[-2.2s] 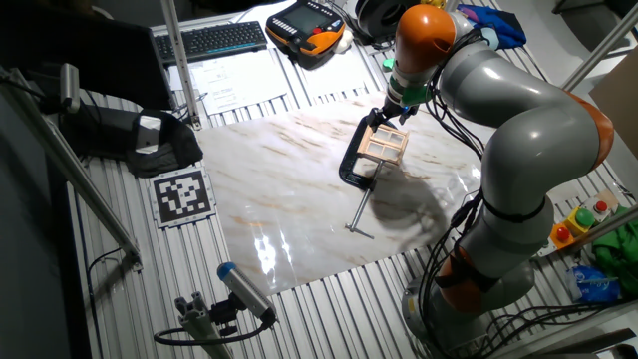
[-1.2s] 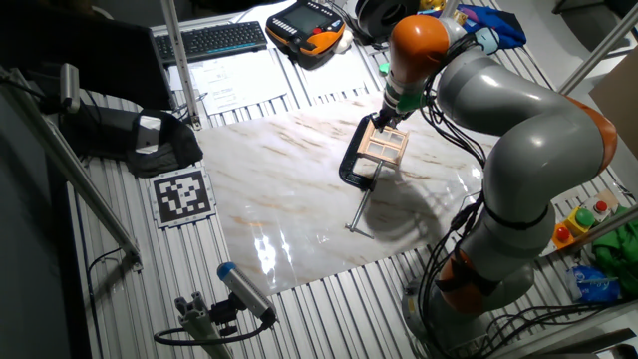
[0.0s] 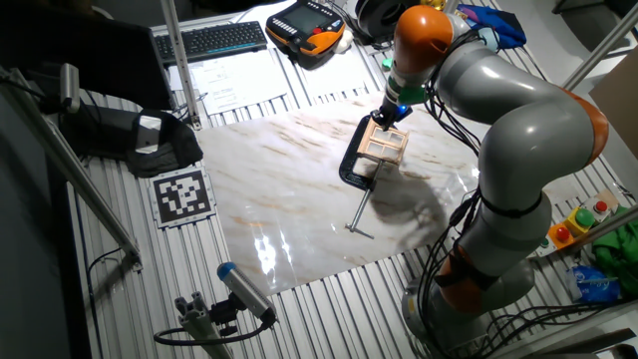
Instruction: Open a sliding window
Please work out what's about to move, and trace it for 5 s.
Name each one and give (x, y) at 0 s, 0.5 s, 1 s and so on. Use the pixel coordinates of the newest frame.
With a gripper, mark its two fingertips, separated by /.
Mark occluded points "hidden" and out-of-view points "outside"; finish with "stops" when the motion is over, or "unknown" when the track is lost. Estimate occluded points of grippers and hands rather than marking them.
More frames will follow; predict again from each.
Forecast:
gripper: (384, 129)/(384, 129) (384, 129)/(384, 129) (384, 128)/(384, 128) (384, 129)/(384, 129) (382, 132)/(382, 132) (382, 136)/(382, 136) (383, 139)/(383, 139) (384, 140)/(384, 140) (384, 143)/(384, 143) stops

